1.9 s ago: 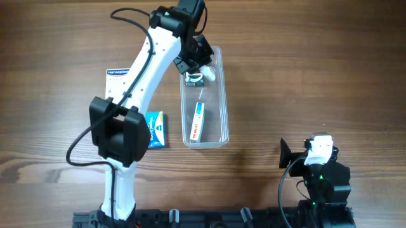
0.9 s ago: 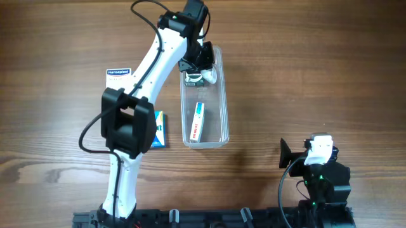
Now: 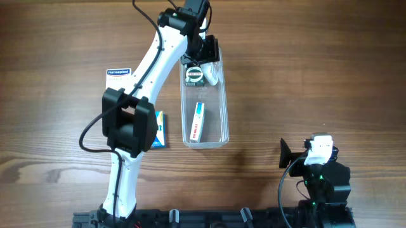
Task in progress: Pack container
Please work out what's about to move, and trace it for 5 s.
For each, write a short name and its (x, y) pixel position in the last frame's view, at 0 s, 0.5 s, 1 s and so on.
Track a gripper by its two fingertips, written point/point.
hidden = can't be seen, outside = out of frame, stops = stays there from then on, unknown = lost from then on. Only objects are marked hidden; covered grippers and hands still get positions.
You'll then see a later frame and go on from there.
left gripper: (197, 63)/(218, 60) (204, 63)/(228, 61) (197, 58)/(225, 54) (166, 53)/(192, 39) (134, 54)/(157, 33) (111, 65)/(135, 48) (102, 77)/(132, 69) (103, 82)/(132, 77) (105, 86)/(136, 83) stops

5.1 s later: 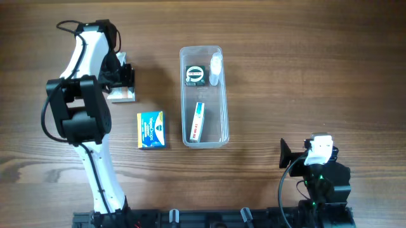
small white bottle: (216, 69) (216, 69) (216, 69) (216, 69) (216, 69) (216, 69) (217, 69) (215, 67) (209, 63) stops
white Hansaplast box: (121, 85) (123, 75) (131, 65) (160, 57) (186, 60) (194, 67) (200, 73) (199, 75) (195, 73) (192, 72) (191, 72)
clear plastic container: (204, 97) (204, 97) (204, 97) (204, 97) (204, 97) (204, 97) (205, 97) (203, 95) (199, 93) stops
left gripper: (107, 86)/(134, 84) (110, 78)/(136, 73) (118, 70)/(144, 64) (147, 63)/(173, 58) (172, 67)/(199, 63) (181, 72)/(208, 69) (187, 76)/(214, 73) (187, 78)/(215, 74) (182, 74)/(213, 69) (180, 67)/(212, 59) (154, 62)/(185, 53)

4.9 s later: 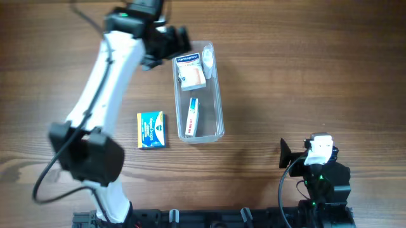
blue VapoDrops box: (151, 130) (151, 130) (151, 130) (151, 130) (151, 130) (151, 130) (151, 130) (150, 130) (150, 130) (150, 127) (151, 114)
left gripper: (158, 58)/(190, 49) (136, 78)/(166, 67) (136, 98)/(166, 87) (136, 116)/(165, 106) (130, 125)/(160, 118) (133, 127)/(163, 123) (135, 129)/(165, 127) (136, 130)/(165, 129) (136, 131)/(163, 130) (136, 129)/(160, 127) (136, 120)/(160, 118)

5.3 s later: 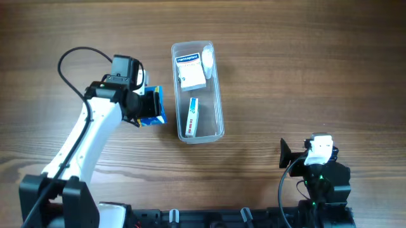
blue VapoDrops box: (151, 106) (174, 93) (190, 93) (196, 101) (200, 109) (204, 114) stops
left gripper: (136, 115)/(160, 112) (159, 103)/(183, 103) (175, 102)/(200, 102) (182, 107)/(206, 106) (188, 113)/(213, 110) (187, 114)/(217, 112) (188, 109)/(219, 106) (169, 84)/(205, 76) (110, 58)/(149, 44) (79, 74)/(121, 60) (87, 104)/(125, 94)

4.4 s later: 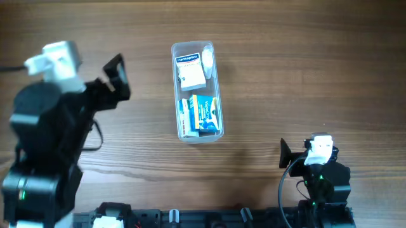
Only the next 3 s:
left gripper: (77, 68)/(121, 54) (85, 98)/(125, 87) (94, 128)/(129, 120) (97, 133)/(131, 126) (102, 133)/(136, 126) stops

